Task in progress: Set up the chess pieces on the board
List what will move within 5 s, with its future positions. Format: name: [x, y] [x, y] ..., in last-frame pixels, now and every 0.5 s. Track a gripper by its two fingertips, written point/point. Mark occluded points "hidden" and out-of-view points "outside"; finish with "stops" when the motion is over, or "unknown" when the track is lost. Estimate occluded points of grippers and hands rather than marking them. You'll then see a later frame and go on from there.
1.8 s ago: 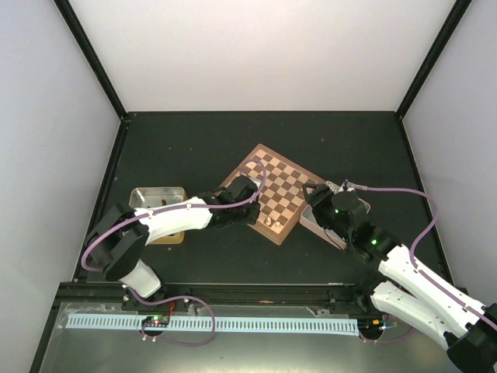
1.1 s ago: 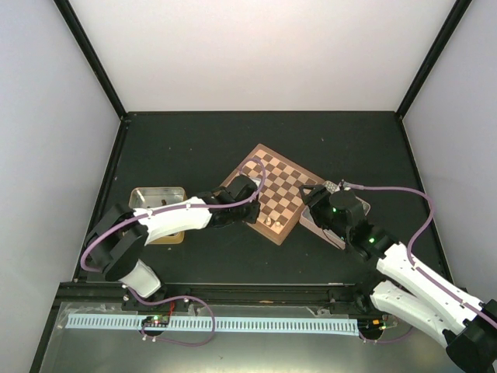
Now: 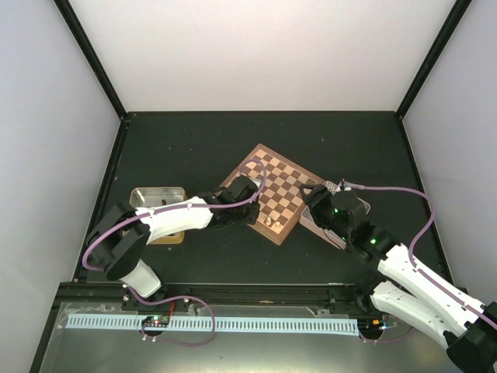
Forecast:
left gripper: [251, 197]/[256, 201] [251, 197]/[256, 201] [252, 193]/[259, 200] [253, 196]/[258, 201] [252, 206]/[257, 212] [256, 207]/[261, 213] [260, 207]/[265, 214] [260, 205]/[264, 212] [256, 201]/[260, 207] [257, 197]/[260, 202] [258, 193]/[260, 198]
right gripper: [303, 195]/[300, 186] [303, 196]/[300, 186] [304, 195]/[302, 185] [310, 201]/[309, 190] [318, 212]/[319, 202] [320, 213]/[320, 202] [321, 213]/[322, 202] [322, 213]/[323, 204] [320, 210]/[322, 204] [319, 204]/[319, 198] [317, 198]/[316, 191]

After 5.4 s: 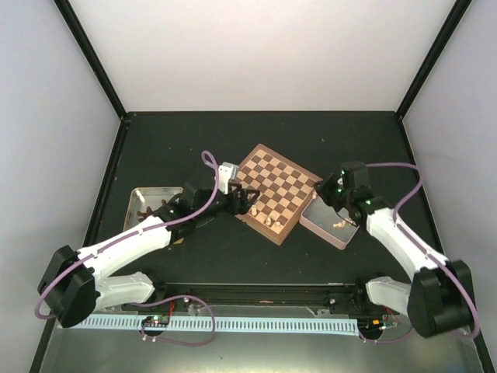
light wooden chess piece: [315, 195] [291, 187] [282, 184] hidden hidden hidden hidden hidden hidden hidden hidden
left gripper: [259, 190]/[260, 194] [267, 180]/[284, 197] [279, 181]/[287, 192] [274, 182]/[280, 190] [267, 183]/[272, 188] [264, 189]/[268, 193] [267, 201]/[271, 205] [262, 213]/[266, 217] [261, 213]/[267, 217] [260, 212]/[268, 217] [252, 198]/[258, 203]
right gripper: [316, 194]/[314, 186] [295, 187]/[293, 177] [285, 185]/[283, 176] [293, 186]/[291, 174] [303, 188]/[300, 172] [310, 188]/[306, 172] [314, 187]/[309, 175] [312, 189]/[307, 176] [312, 189]/[307, 176] [312, 189]/[307, 176] [320, 200]/[318, 190]

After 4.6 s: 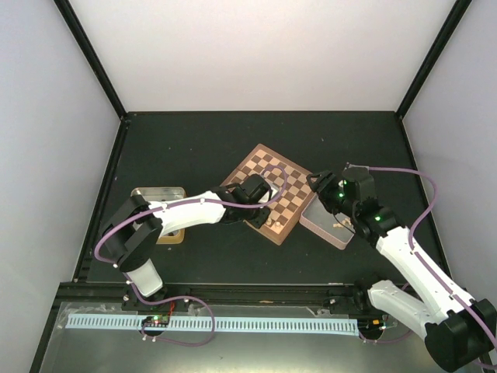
light wooden pawn: [341, 225] [341, 225] [341, 225] hidden hidden hidden [320, 208] [316, 205] [311, 199] hidden hidden
light wooden pawn: [337, 225] [337, 225] [337, 225] hidden hidden hidden [323, 210] [318, 214] stops
left gripper: [260, 212]/[269, 218] [250, 195]/[256, 199] [239, 177]/[243, 181] [236, 172]/[239, 175] [237, 171]/[240, 175] [237, 170]/[240, 174] [275, 201]/[277, 204] [289, 208]/[292, 210] [273, 185]/[276, 188] [220, 163]/[219, 169] [200, 161]/[198, 169]
right gripper: [312, 189]/[307, 176] [322, 202]/[321, 194] [332, 216]/[335, 211] [335, 218]/[338, 214] [333, 211]/[336, 208] [332, 205]/[334, 201] [325, 207]/[325, 202] [319, 206]/[318, 201] [306, 200]/[306, 195] [266, 198]/[266, 193] [253, 202]/[254, 197]

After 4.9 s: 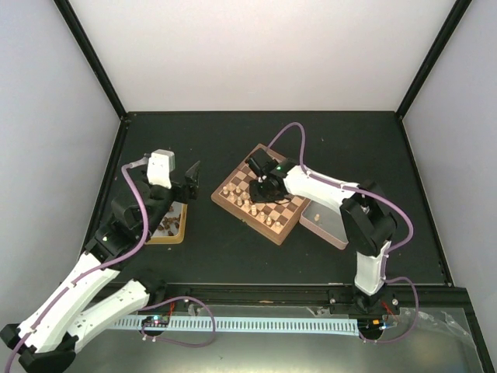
left gripper: [200, 161]/[198, 169] [200, 162]/[199, 170] [201, 163]/[199, 171] [201, 163]/[200, 171] [203, 163]/[202, 171] [208, 163]/[208, 170] [215, 165]/[215, 171] [216, 165]/[216, 171] [215, 167]/[215, 172] [213, 168]/[212, 174] [212, 169]/[211, 174]
right gripper: [253, 202]/[253, 197] [254, 205]/[256, 201] [255, 206]/[257, 202] [262, 202]/[264, 196] [280, 199]/[281, 193] [310, 217]/[313, 212] [312, 219]/[316, 215] [314, 217]/[317, 214] [300, 201]/[301, 196] [275, 204]/[276, 199] [265, 209]/[267, 205]

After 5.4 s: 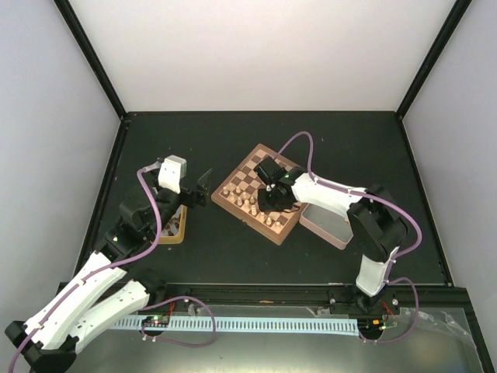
light wooden pawn: [349, 221] hidden [349, 221] hidden hidden hidden [349, 222] [348, 225] [346, 224] [340, 223] [337, 221]
left gripper: [212, 169]/[211, 174] [212, 169]/[211, 174] [213, 169]/[211, 174] [213, 170]/[212, 176] [215, 169]/[214, 174] [220, 169]/[219, 174] [220, 169]/[219, 174] [220, 169]/[219, 174] [219, 170]/[218, 175] [218, 171]/[218, 175] [234, 176]/[235, 180]
right gripper: [265, 211]/[268, 207] [265, 211]/[269, 207] [264, 210]/[268, 205] [287, 206]/[288, 201] [329, 215]/[332, 210] [340, 220]/[345, 217] [342, 217]/[348, 216] [342, 217]/[349, 218] [342, 218]/[347, 219] [338, 216]/[343, 217] [332, 206]/[333, 203]

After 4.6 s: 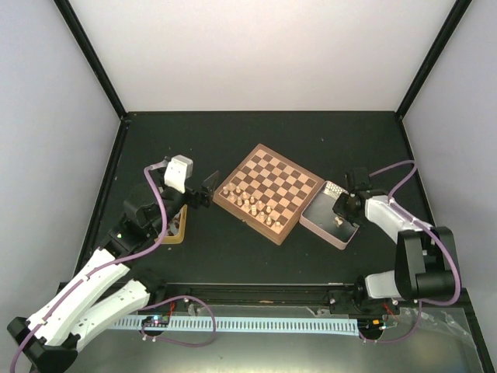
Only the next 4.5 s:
light wooden pawn: [340, 218] hidden hidden [278, 195] [276, 195] hidden [275, 198] [274, 200] [278, 198] hidden
left gripper: [218, 171]/[218, 176] [240, 178]/[241, 181] [258, 186]/[262, 191] [273, 193]/[280, 200] [277, 193]/[282, 201] [279, 193]/[281, 197] [276, 197]/[278, 201] [274, 199]/[278, 204] [258, 190]/[260, 195] [229, 175]/[229, 180]
right gripper: [337, 215]/[342, 216] [330, 203]/[330, 198] [303, 199]/[301, 194] [280, 196]/[277, 191] [279, 195]/[276, 189] [279, 194]/[275, 187] [275, 197]/[273, 190] [273, 197]/[273, 193] [278, 197]/[277, 191] [278, 207]/[278, 202]

